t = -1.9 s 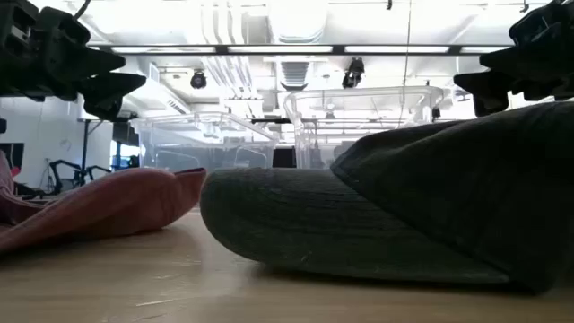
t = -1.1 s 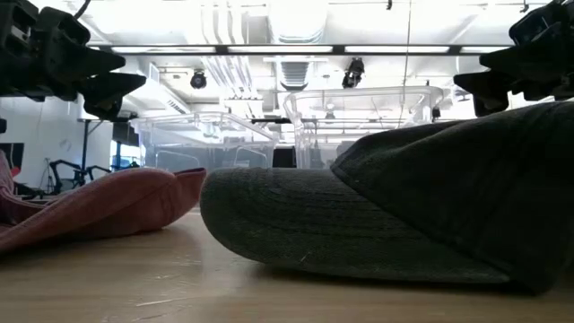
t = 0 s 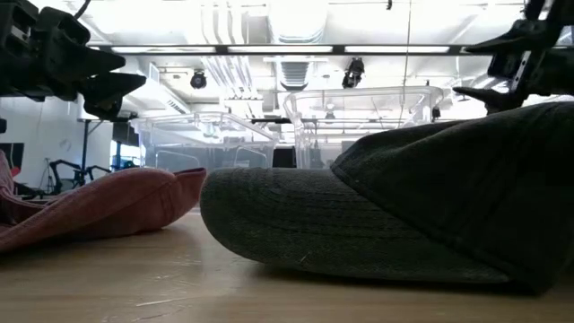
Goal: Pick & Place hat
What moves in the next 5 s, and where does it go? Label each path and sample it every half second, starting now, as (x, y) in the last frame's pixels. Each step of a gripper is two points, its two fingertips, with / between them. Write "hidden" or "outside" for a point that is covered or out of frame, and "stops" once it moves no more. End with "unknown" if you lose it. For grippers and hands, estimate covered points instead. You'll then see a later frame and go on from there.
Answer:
pink cap: (94, 206) (94, 206) (94, 206) (94, 206) (94, 206) (94, 206) (91, 211) (97, 202) (145, 77) (207, 75) (219, 120)
dark gray cap: (413, 201) (413, 201) (413, 201) (413, 201) (413, 201) (413, 201) (409, 194) (406, 189) stops
robot's left gripper: (138, 89)/(121, 73) (138, 89)/(121, 73) (138, 34)/(122, 1) (149, 52)/(145, 21) (13, 63)/outside outside outside outside outside outside outside
robot's right gripper: (462, 53)/(453, 88) (450, 51)/(447, 84) (462, 68)/(473, 102) (521, 60)/(532, 91) (457, 33)/(474, 80) (278, 59)/(316, 116) (146, 161)/(197, 199) (148, 180)/(175, 195) (194, 61)/(194, 62) (255, 55)/(255, 55) (251, 102)/(254, 103)

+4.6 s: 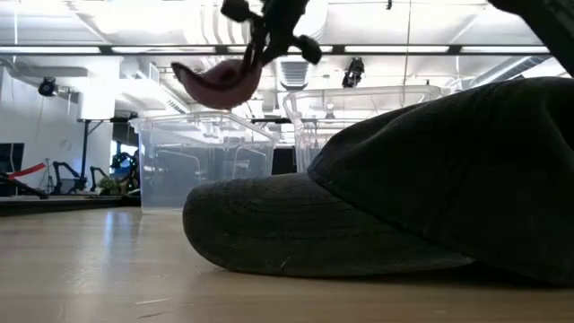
pink cap: (220, 83) (218, 130) (217, 177) (217, 187) stops
dark gray cap: (405, 188) (405, 188) (405, 188) (405, 188) (414, 187) (435, 182) (381, 99) (357, 19) (318, 75) (336, 152) (341, 166)
black cap: hidden hidden hidden hidden hidden hidden (511, 146) (429, 181) (405, 195) stops
clear plastic bin: (362, 153) (362, 153) (362, 153) (362, 153) (362, 153) (362, 153) (362, 154) (349, 160) stops
robot's left gripper: outside outside outside (124, 62)/(124, 16) (183, 188)/(201, 151) (276, 204)/(299, 171) (282, 34)/(282, 34) outside (307, 52)/(307, 52) (327, 79)/(336, 77) (306, 11)/(318, 0)
robot's right gripper: (251, 69)/(252, 69) (250, 98)/(257, 101) (289, 31)/(307, 42) (446, 3)/(473, 22) (554, 124)/outside outside (542, 105)/outside (541, 71)/(570, 84) outside outside outside

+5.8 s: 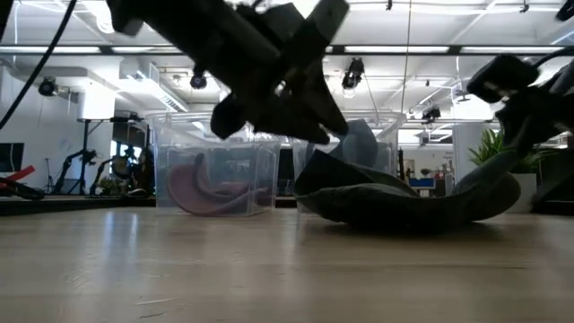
dark gray cap: (341, 166) (341, 166) (341, 166) (341, 166) (337, 169) (333, 172) stops
black cap: (405, 195) (395, 193) (378, 167) (354, 61) (346, 92) (338, 123) (334, 143) stops
robot's left gripper: (330, 137)/(347, 128) (344, 221)/(361, 216) (336, 98)/(352, 84) outside outside outside outside outside outside outside (155, 24)/(144, 5)
robot's right gripper: (497, 184)/(529, 204) (448, 185)/(469, 202) (433, 128)/(434, 129) (389, 40)/(389, 40) (352, 112)/(352, 112) (357, 119)/(361, 120) (340, 54)/(361, 65) outside outside outside outside

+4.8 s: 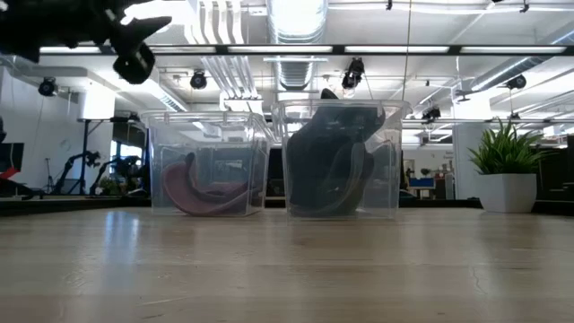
robot's left gripper: (166, 13)/outside (143, 30)/(131, 11) (140, 29)/(128, 11) (144, 38)/(134, 20) (144, 39)/(134, 21) (136, 24)/(124, 5) (131, 19)/outside (136, 86)/(127, 70) (134, 83)/(123, 72) (137, 86)/(126, 79) (137, 85)/(126, 79)
robot's right gripper: outside outside outside/(454, 16) (459, 35)/(450, 54) (458, 42)/(449, 58) (454, 42)/(448, 57) (444, 54)/(444, 67) (442, 58)/(442, 70) stops

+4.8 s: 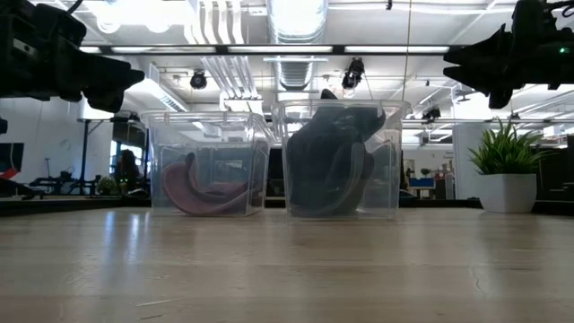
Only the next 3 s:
robot's right gripper: (442, 59)/(441, 71) (443, 57)/(442, 68) (477, 38)/(458, 50) (475, 62)/(456, 72) stops

